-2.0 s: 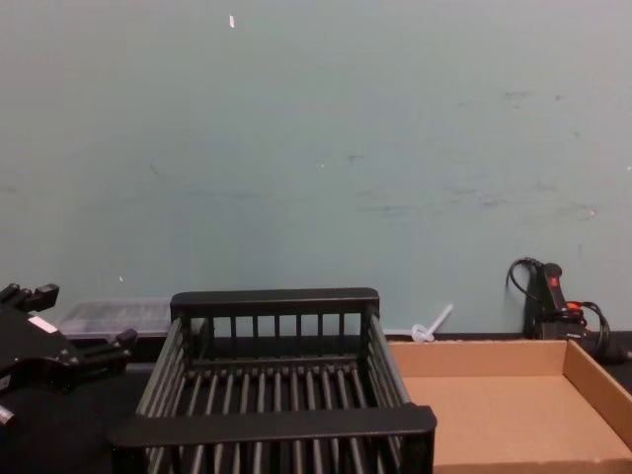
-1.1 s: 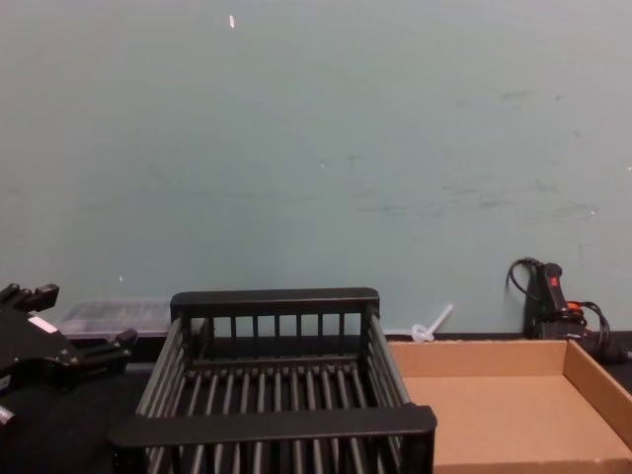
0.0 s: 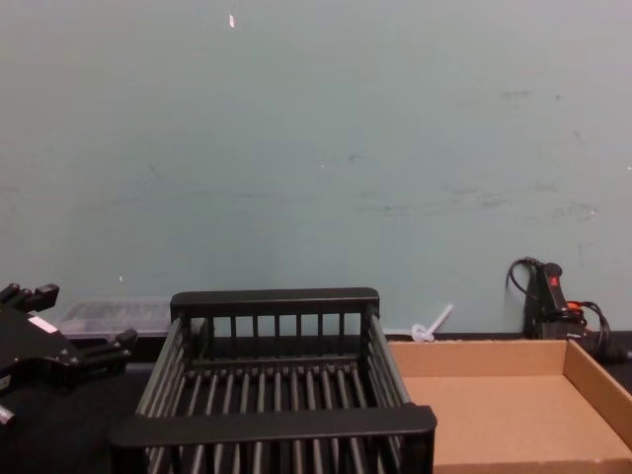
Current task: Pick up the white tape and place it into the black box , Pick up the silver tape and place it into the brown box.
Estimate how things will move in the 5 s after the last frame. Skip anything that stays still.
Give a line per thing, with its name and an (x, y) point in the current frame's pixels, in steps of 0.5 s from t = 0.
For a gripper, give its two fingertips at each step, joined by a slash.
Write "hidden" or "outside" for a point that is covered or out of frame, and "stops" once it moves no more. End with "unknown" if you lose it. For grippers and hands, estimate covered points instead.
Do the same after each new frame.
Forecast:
white tape roll: hidden hidden (569, 379) (510, 348) (438, 337) (371, 336) (330, 340) (330, 356) (327, 400) (326, 406) (326, 406)
right gripper: outside outside (586, 349)/(597, 338) (529, 319)/(541, 308) (458, 309)/(470, 299) (390, 307)/(401, 297) (349, 311)/(359, 302) (348, 312)/(363, 300) (335, 321)/(375, 292) (327, 327)/(384, 286) (356, 324)/(416, 280)

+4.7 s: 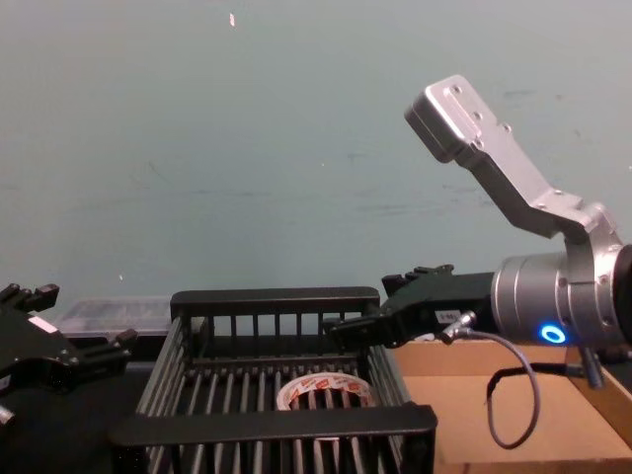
right gripper: (326, 328)/(386, 284) (376, 321)/(436, 277) (450, 374)/(505, 319) (491, 442)/(541, 373) outside outside outside outside (507, 472)/(561, 472) outside outside

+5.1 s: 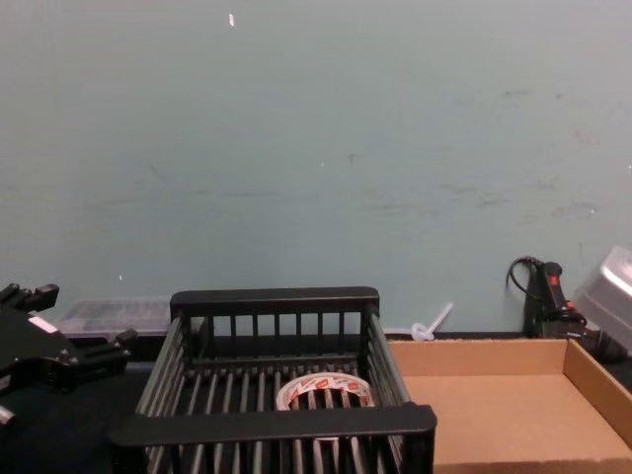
silver tape roll: hidden hidden hidden hidden hidden hidden hidden hidden (535, 379) (534, 412) (534, 425)
right gripper: outside outside outside outside outside (519, 466)/(530, 465) (526, 425)/(537, 421) (533, 383)/(544, 376) (536, 352)/(552, 340) (525, 357)/(566, 334) (516, 362)/(575, 330)

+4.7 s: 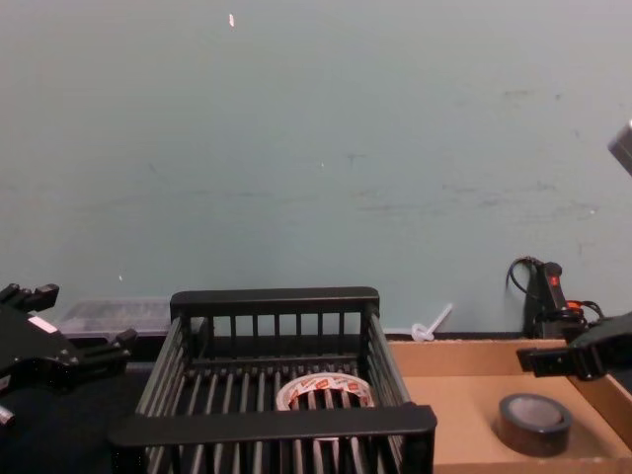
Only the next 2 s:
right gripper: (520, 359)/(572, 332) (513, 363)/(577, 329) (540, 323)/(601, 288) (546, 340)/(614, 301) (552, 357)/(627, 313)

